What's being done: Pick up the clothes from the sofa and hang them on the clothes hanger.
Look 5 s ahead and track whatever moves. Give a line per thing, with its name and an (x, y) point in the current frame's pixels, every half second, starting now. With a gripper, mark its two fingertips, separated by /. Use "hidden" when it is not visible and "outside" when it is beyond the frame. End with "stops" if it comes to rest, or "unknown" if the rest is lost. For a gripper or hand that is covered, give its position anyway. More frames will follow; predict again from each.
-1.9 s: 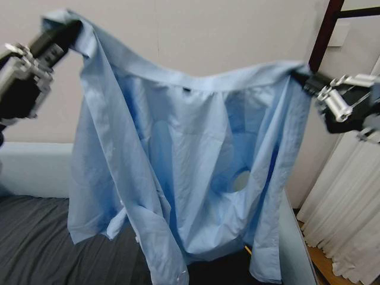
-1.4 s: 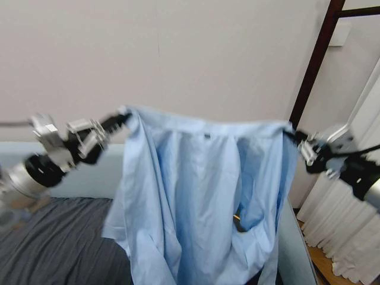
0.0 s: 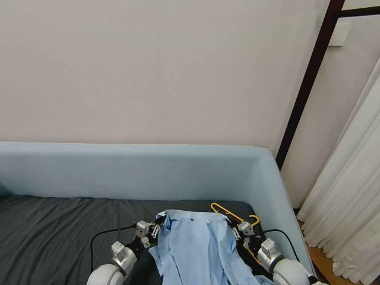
light blue shirt: (199, 255) (198, 256) (197, 256) (197, 256) (197, 256) (196, 256) (195, 255) (193, 254) stops
orange clothes hanger: (240, 232) (240, 232) (240, 232) (240, 232) (240, 232) (240, 225) (238, 214) (236, 209) (220, 223) (212, 227) (209, 226)
robot's left gripper: (163, 216)/(164, 216) (159, 212)/(159, 212) (157, 209)/(157, 209) (155, 208)/(155, 208) (155, 205)/(155, 205) (154, 204)/(154, 204) (153, 202)/(153, 202) (154, 197)/(154, 197) (150, 196)/(150, 196) (152, 196)/(152, 196) (159, 196)/(160, 196)
robot's right gripper: (230, 220)/(230, 220) (245, 214)/(235, 218) (252, 221)/(236, 226) (258, 226)/(241, 230) (261, 235)/(248, 236) (257, 236)/(253, 236) (255, 231)/(254, 231) (252, 211)/(251, 212) (244, 225)/(243, 226) (236, 228)/(235, 229) (239, 227)/(238, 228)

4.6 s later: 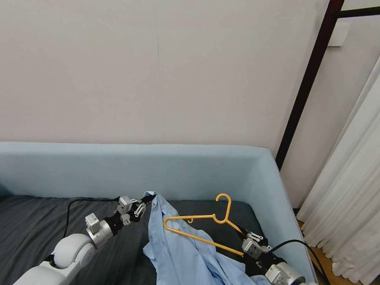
light blue shirt: (189, 254) (192, 253) (195, 253) (194, 250) (192, 246) (190, 242) (191, 240) (190, 237) (180, 242) stops
orange clothes hanger: (211, 227) (208, 226) (206, 225) (204, 221) (202, 215) (201, 208) (201, 200) (199, 194) (190, 201) (191, 204) (194, 204)
robot's left gripper: (153, 195)/(153, 195) (162, 196)/(162, 196) (188, 205)/(188, 205) (202, 214)/(202, 214) (207, 217)/(208, 217) (208, 218)/(208, 218) (199, 216)/(204, 222) (167, 185)/(177, 204) (149, 177)/(153, 200) (171, 195)/(170, 218) (178, 203)/(178, 214)
robot's right gripper: (238, 229)/(238, 230) (237, 227)/(236, 228) (232, 227)/(232, 228) (233, 219)/(232, 220) (229, 212)/(228, 213) (221, 206)/(220, 207) (225, 197)/(224, 198) (229, 189)/(228, 190) (216, 193)/(216, 194) (212, 196)/(211, 197) (219, 195)/(218, 196)

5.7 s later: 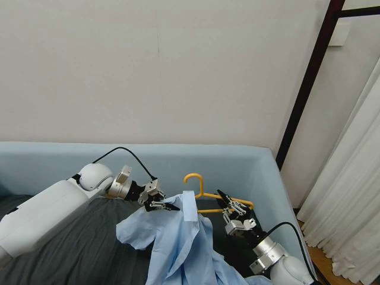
light blue shirt: (179, 245) (176, 245) (170, 248) (165, 251) stops
orange clothes hanger: (195, 202) (184, 200) (172, 208) (161, 214) (159, 216) (157, 216) (159, 216) stops
robot's left gripper: (177, 208)/(177, 208) (169, 204)/(169, 204) (153, 208)/(153, 208) (146, 218)/(146, 218) (143, 219)/(143, 220) (142, 219)/(142, 219) (143, 219)/(143, 219) (144, 218)/(144, 218) stops
robot's right gripper: (219, 192)/(217, 195) (213, 204)/(200, 221) (232, 228)/(214, 233) (238, 255)/(220, 256) (226, 253)/(211, 262) (233, 260)/(220, 277) (218, 251)/(206, 266) (208, 254)/(204, 261) (212, 263)/(212, 263) (211, 259)/(211, 260) (204, 251)/(199, 256)

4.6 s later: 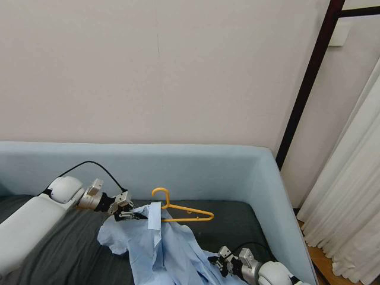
orange clothes hanger: (160, 214) (160, 214) (161, 213) (161, 211) (160, 215) (158, 222) (157, 225) (156, 224) (155, 224) (157, 223) (158, 219)
robot's left gripper: (146, 216)/(145, 217) (146, 217)/(146, 217) (146, 215)/(146, 215) (146, 214)/(146, 214) (147, 215)/(147, 215) (141, 227)/(141, 227) (143, 227)/(143, 228) (142, 227)/(142, 227) (141, 226)/(141, 227) (142, 226)/(142, 226) (145, 221)/(145, 222)
robot's right gripper: (210, 259)/(210, 259) (204, 250)/(198, 256) (197, 255)/(197, 255) (203, 245)/(202, 245) (204, 243)/(204, 243) (202, 247)/(193, 253) (204, 246)/(189, 255) (198, 245)/(186, 252) (195, 251)/(190, 253) (196, 252)/(196, 252) (203, 232)/(203, 232)

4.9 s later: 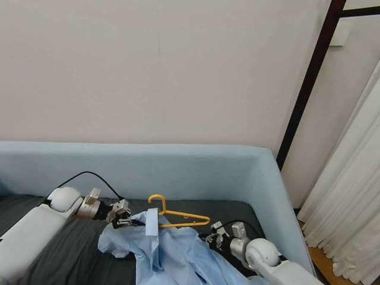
light blue shirt: (169, 253) (174, 251) (179, 248) (177, 252) (178, 254) (178, 254) (178, 254) (178, 254) (178, 254) (179, 254) (182, 251)
orange clothes hanger: (157, 220) (160, 218) (163, 216) (162, 217) (157, 226) (155, 227) (155, 227) (154, 226) stops
robot's left gripper: (143, 223)/(143, 223) (153, 219)/(153, 220) (149, 217)/(149, 217) (146, 219)/(146, 219) (138, 229)/(138, 229) (139, 228)/(139, 228) (137, 228)/(137, 228) (137, 229)/(137, 229) (137, 228)/(137, 228) stops
robot's right gripper: (200, 236)/(200, 236) (220, 207)/(220, 207) (228, 196)/(228, 196) (224, 204)/(224, 204) (228, 214)/(222, 216) (222, 217)/(208, 224) (219, 222)/(204, 228) (219, 229)/(206, 235) (215, 231)/(209, 234) (212, 233)/(212, 233) (215, 217)/(215, 217)

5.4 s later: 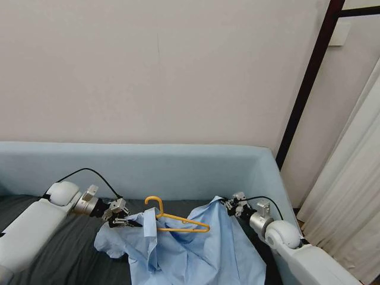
light blue shirt: (186, 248) (179, 241) (178, 232) (183, 227) (189, 207) (183, 197) (178, 179) (178, 184) (183, 205) (188, 209) (191, 210)
orange clothes hanger: (157, 222) (156, 221) (165, 215) (174, 195) (179, 164) (172, 150) (162, 132) (164, 144) (177, 176) (186, 179) (189, 179)
robot's left gripper: (140, 224)/(140, 224) (139, 223)/(139, 224) (146, 219)/(146, 220) (157, 203)/(157, 204) (166, 174)/(166, 175) (152, 160)/(152, 160) (143, 140)/(143, 141) (144, 166)/(144, 167) (159, 188)/(160, 188) (169, 188)/(169, 189) (173, 188)/(173, 188)
robot's right gripper: (219, 197)/(218, 197) (212, 183)/(212, 183) (210, 163)/(210, 163) (195, 183)/(195, 183) (198, 209)/(196, 212) (210, 215)/(202, 234) (228, 189)/(214, 209) (244, 168)/(228, 183) (229, 174)/(212, 193) (227, 170)/(208, 188) (231, 167)/(210, 181)

